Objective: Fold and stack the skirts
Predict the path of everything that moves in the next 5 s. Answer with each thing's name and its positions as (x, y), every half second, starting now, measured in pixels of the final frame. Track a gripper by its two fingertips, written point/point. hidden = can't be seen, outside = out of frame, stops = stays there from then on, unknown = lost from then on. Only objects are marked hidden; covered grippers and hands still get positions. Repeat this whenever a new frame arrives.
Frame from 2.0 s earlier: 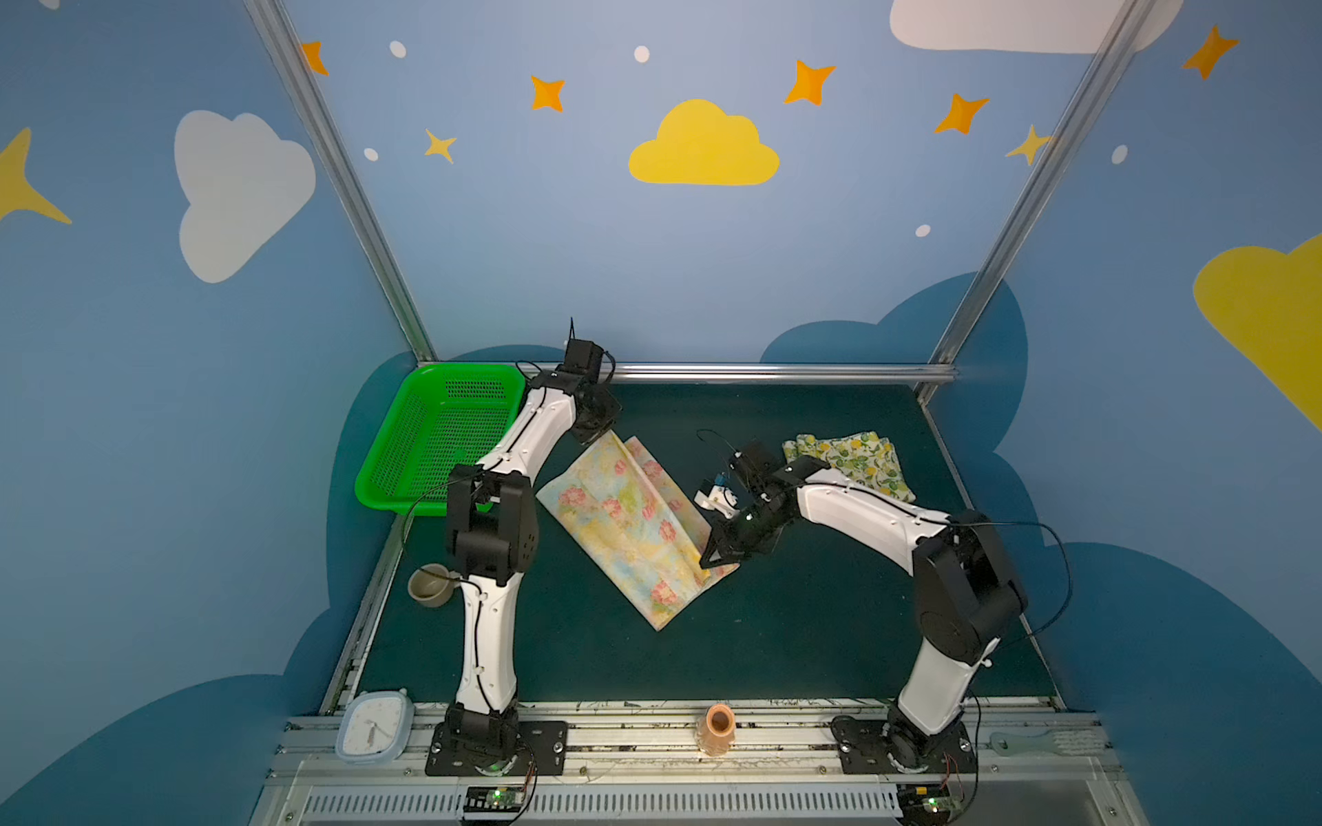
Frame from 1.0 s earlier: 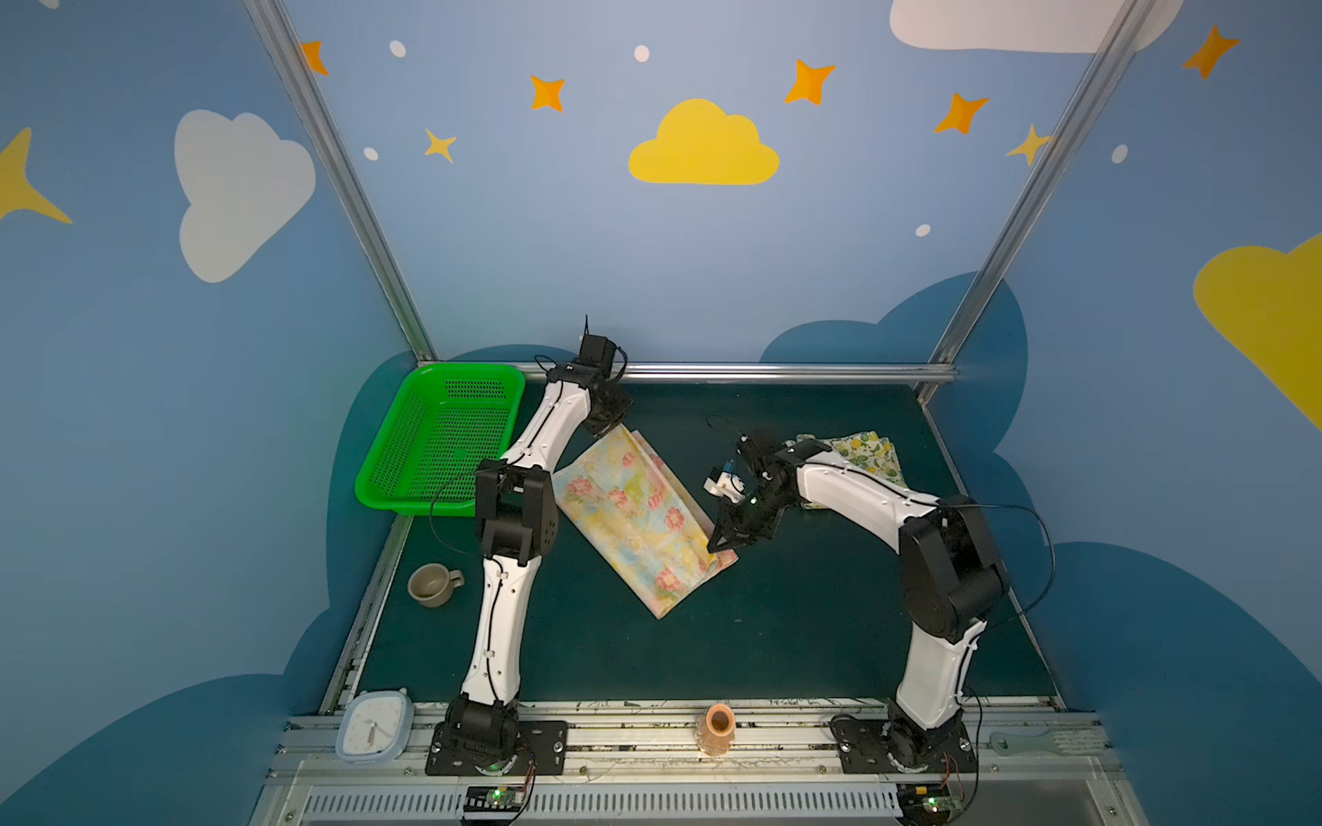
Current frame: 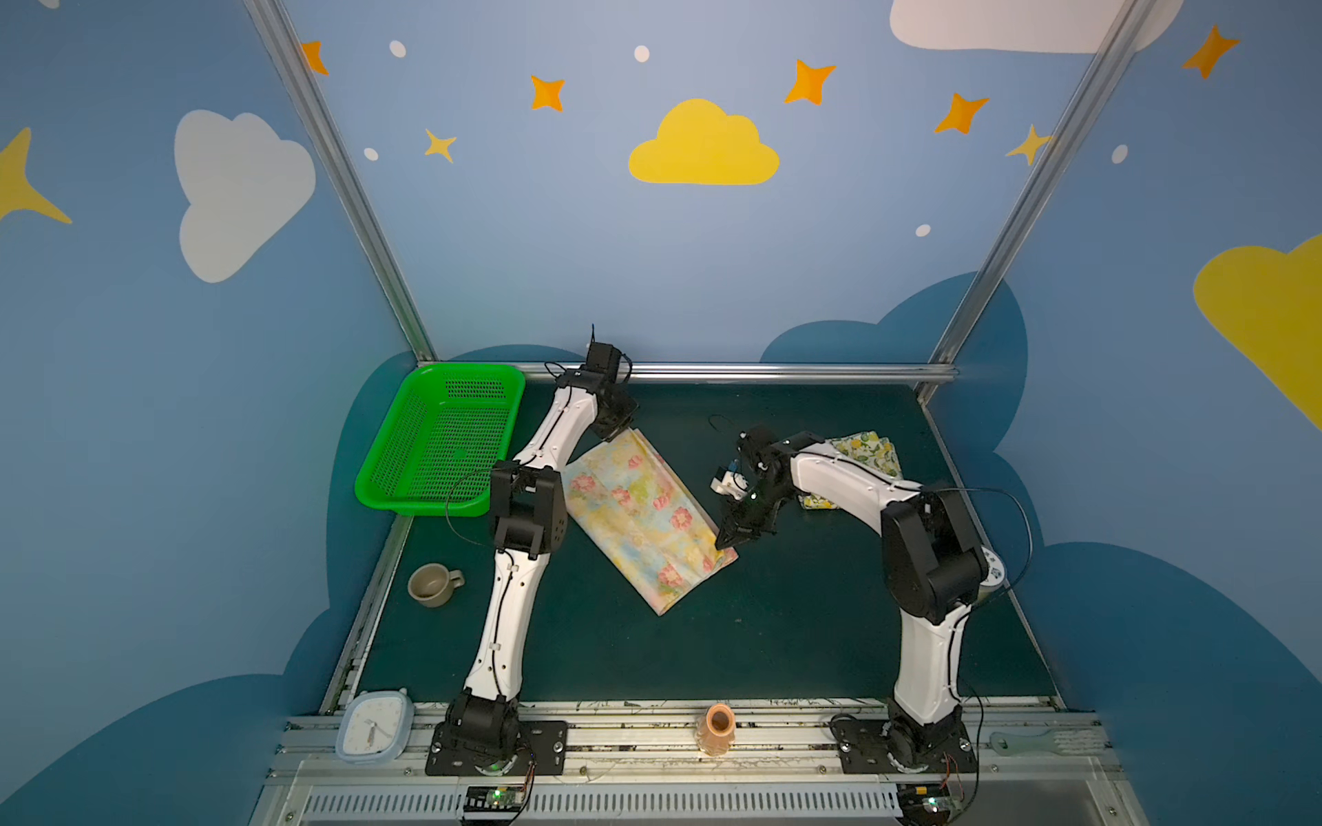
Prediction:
robot's left gripper: (625, 423)/(625, 423) (627, 430)/(627, 429) (628, 428)/(631, 425) (625, 431)/(633, 423) (617, 429)/(628, 416) (605, 416)/(616, 402) (603, 438)/(615, 424) (613, 458)/(625, 445) (608, 488)/(621, 476) (602, 517)/(615, 506) (612, 521)/(624, 510)

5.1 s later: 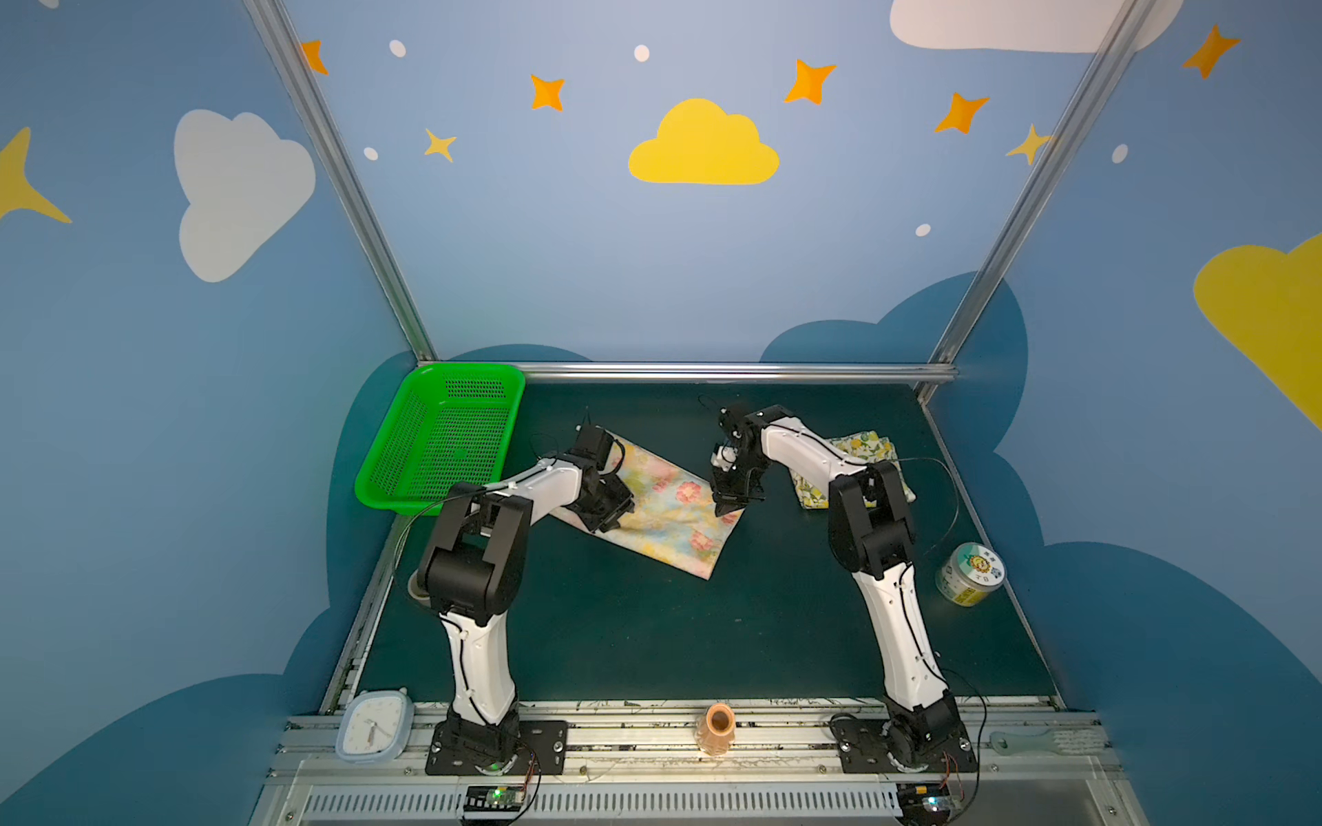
robot's left gripper: (620, 525)/(633, 514) (623, 526)/(637, 514) (581, 547)/(594, 533) (573, 570)/(586, 556) (586, 524)/(601, 509) (609, 491)/(622, 478) (612, 478)/(625, 465) (608, 473)/(621, 459) (608, 473)/(620, 459) (610, 477)/(621, 464) (675, 492)/(689, 483)
robot's right gripper: (722, 522)/(722, 522) (720, 504)/(720, 504) (696, 551)/(697, 551) (705, 569)/(705, 569) (710, 563)/(710, 563) (742, 526)/(751, 529) (744, 511)/(752, 514) (747, 504)/(747, 504) (745, 494)/(745, 494) (744, 489)/(754, 491) (752, 519)/(763, 523)

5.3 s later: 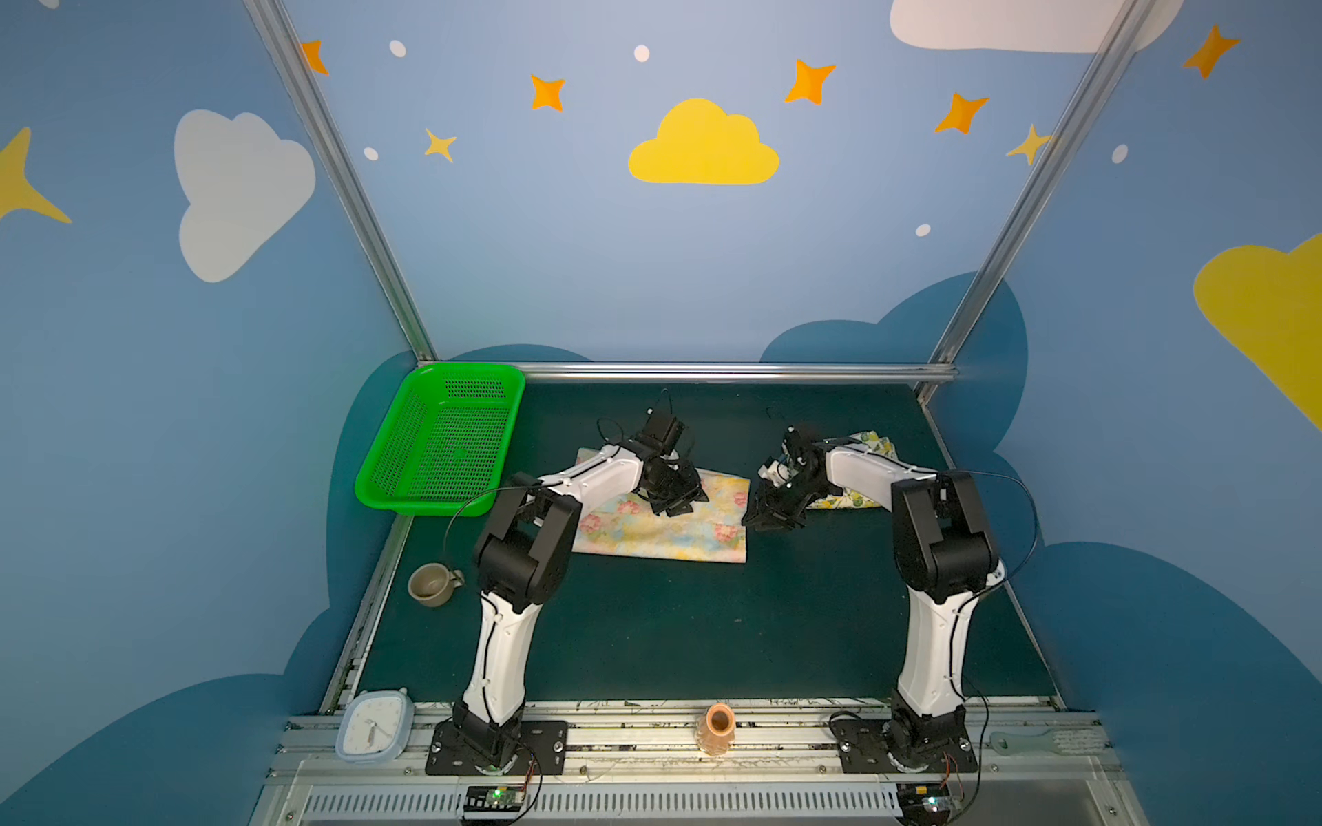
pastel floral skirt: (653, 508) (653, 508) (653, 508) (653, 508) (653, 508) (659, 510) (690, 517) (701, 521) (703, 522) (703, 526) (709, 535)
robot's left gripper: (692, 508)/(706, 499) (699, 519)/(712, 510) (701, 520)/(714, 512) (702, 520)/(715, 512) (702, 520)/(715, 511) (688, 513)/(700, 504) (640, 516)/(651, 505) (657, 532)/(667, 521) (674, 536)/(681, 524) (695, 538)/(706, 526) (739, 566)/(752, 556)
robot's right gripper: (747, 528)/(759, 534) (738, 522)/(752, 530) (732, 523)/(745, 531) (725, 521)/(736, 528) (723, 522)/(730, 527) (729, 524)/(730, 525) (757, 511)/(758, 511) (765, 506)/(766, 507) (744, 513)/(745, 513) (750, 519)/(751, 520) (758, 514)/(759, 514)

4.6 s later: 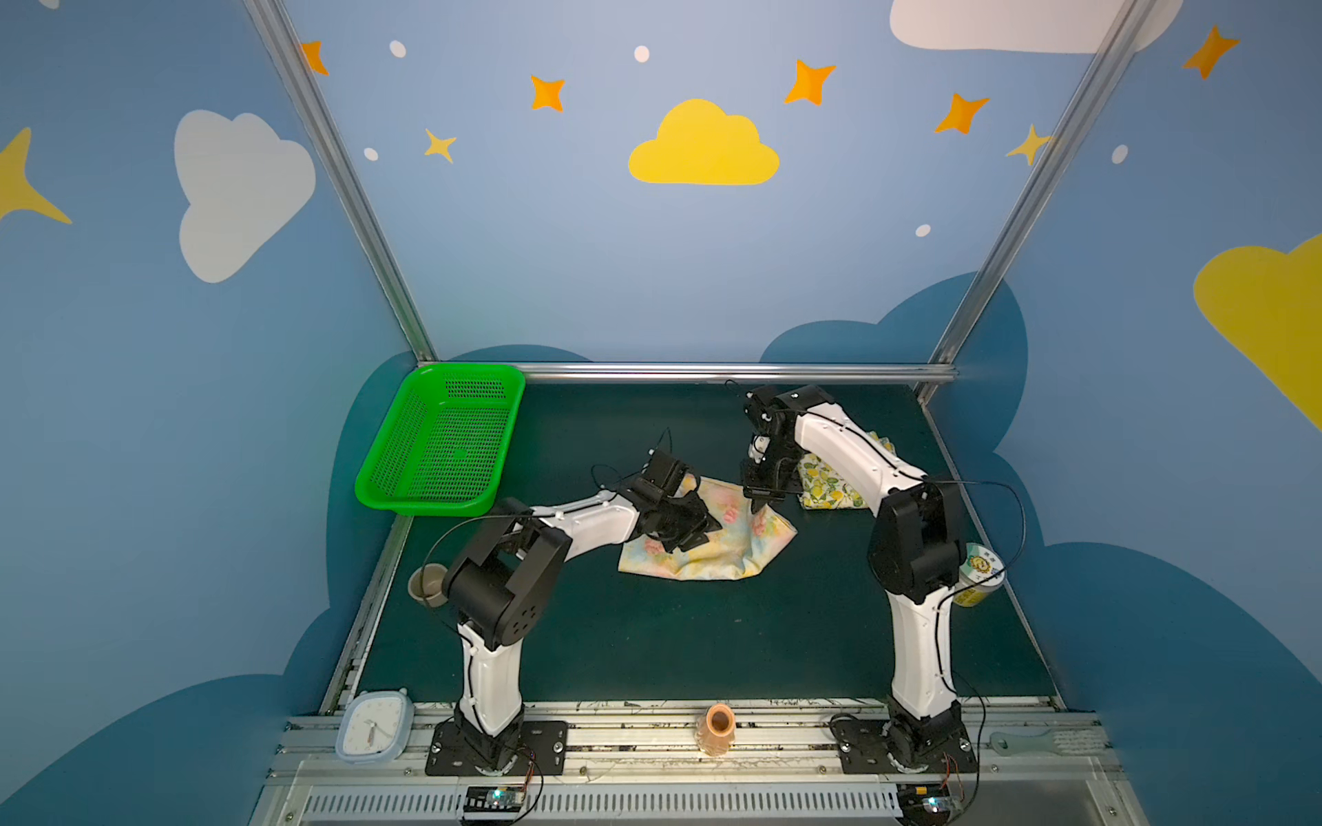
pastel floral skirt: (704, 527) (711, 537) (727, 527) (731, 516) (733, 524) (726, 534) (717, 537) stops
robot's left gripper: (709, 539)/(720, 528) (742, 568)/(755, 558) (720, 551)/(730, 539) (678, 561)/(689, 550) (699, 566)/(709, 556) (706, 567)/(715, 557) (685, 570)/(696, 559) (668, 566)/(679, 555) (679, 572)/(689, 562) (681, 573)/(692, 562) (658, 574)/(673, 562)
robot's right gripper: (753, 517)/(754, 518) (762, 512)/(763, 512) (772, 497)/(773, 497) (770, 480)/(771, 480) (750, 493)/(751, 493) (727, 527)/(728, 527) (721, 523)/(722, 523) (722, 522)/(723, 523) (714, 525)/(715, 525) (710, 529)/(711, 529) (735, 506)/(736, 506)

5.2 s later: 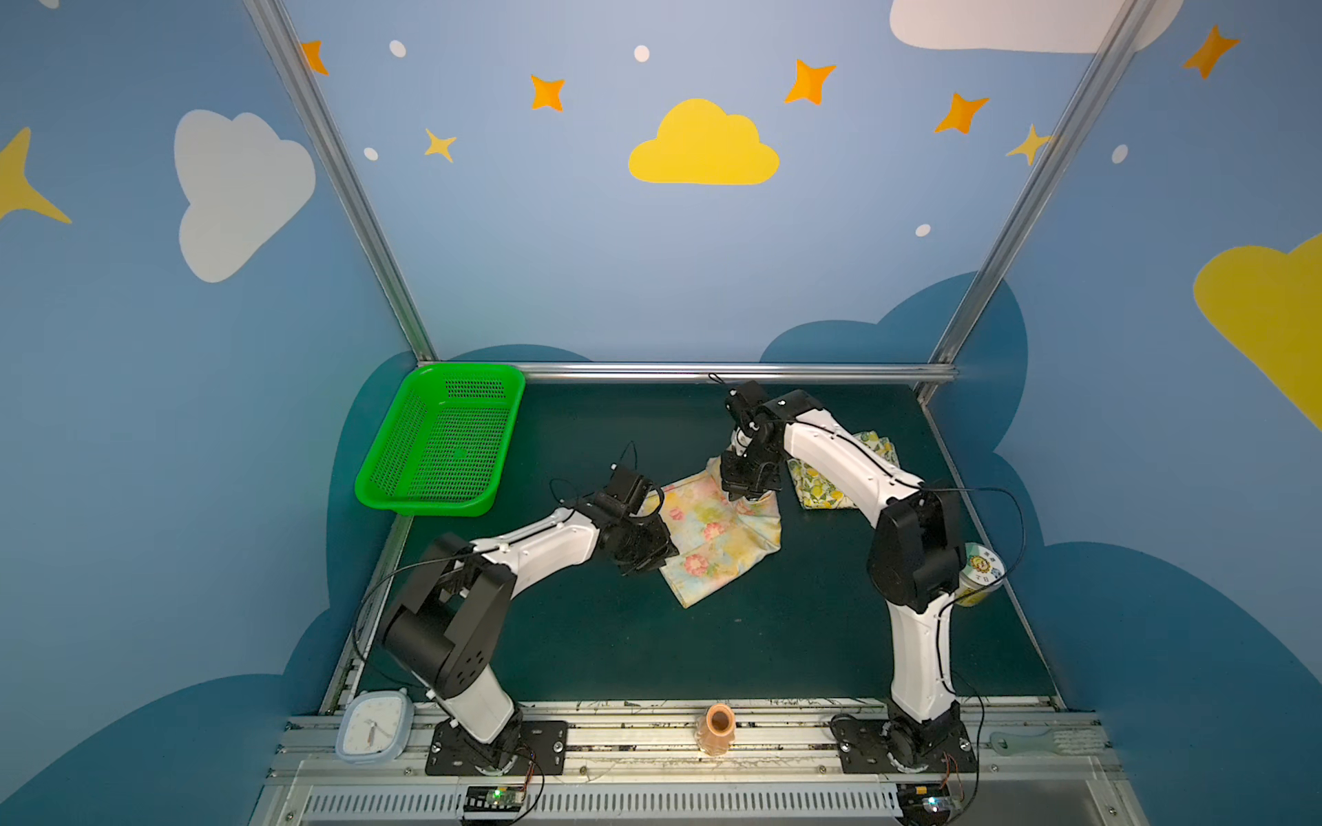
pastel floral skirt: (717, 529) (702, 536) (693, 543) (689, 544) (692, 546) (696, 549) (707, 540) (719, 530) (722, 527) (721, 529) (711, 539)
robot's left gripper: (665, 562)/(677, 554) (676, 565)/(684, 558) (676, 565)/(684, 559) (649, 563)/(658, 556) (662, 558)/(672, 551) (720, 567)/(730, 562) (736, 579)/(745, 574) (749, 569)/(758, 563) (688, 552)/(696, 546) (688, 568)/(695, 564) (690, 568)/(697, 564)
robot's right gripper: (731, 505)/(732, 506) (709, 510)/(710, 510) (691, 530)/(692, 530) (686, 529)/(687, 530) (695, 518)/(697, 518) (737, 513)/(738, 513) (746, 507)/(747, 507) (754, 492)/(755, 492) (756, 478)/(758, 478) (733, 494)/(734, 494) (703, 533)/(704, 533)

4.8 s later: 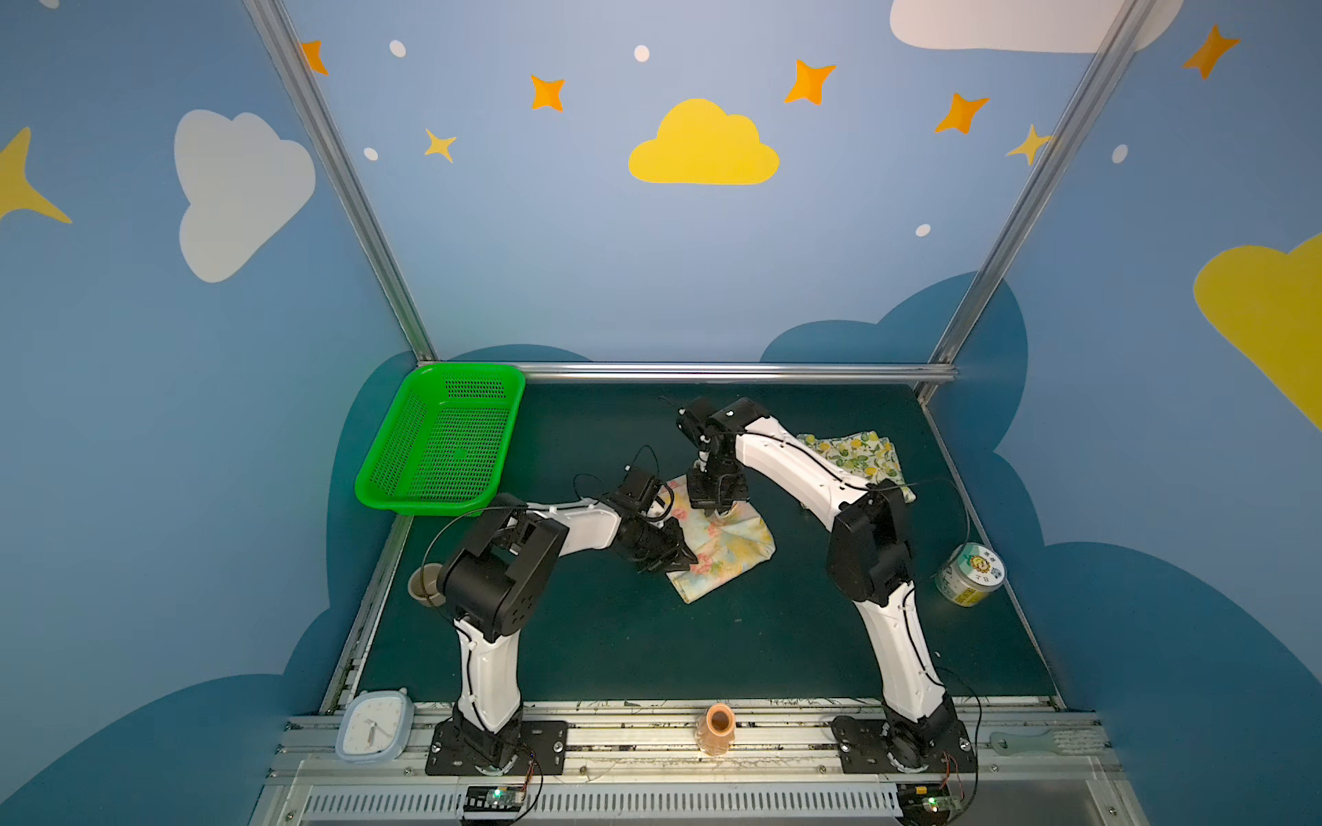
pastel floral skirt: (713, 537) (708, 541) (704, 543) (696, 541) stops
robot's left gripper: (690, 568)/(696, 564) (692, 568)/(698, 564) (686, 572)/(693, 567) (660, 561)/(668, 556) (662, 576)/(668, 571) (662, 576)/(668, 572) (648, 561)/(654, 556) (641, 553)/(647, 548) (638, 540)/(646, 532) (624, 537)/(634, 526) (631, 518)/(638, 510)
robot's right gripper: (709, 521)/(710, 521) (692, 535)/(693, 535) (685, 533)/(687, 534) (683, 532)/(684, 532) (679, 535)/(681, 535) (671, 544)/(677, 545) (653, 543)/(676, 550) (646, 535)/(671, 546) (657, 521)/(677, 531) (672, 541)/(682, 545) (683, 582)/(692, 584)

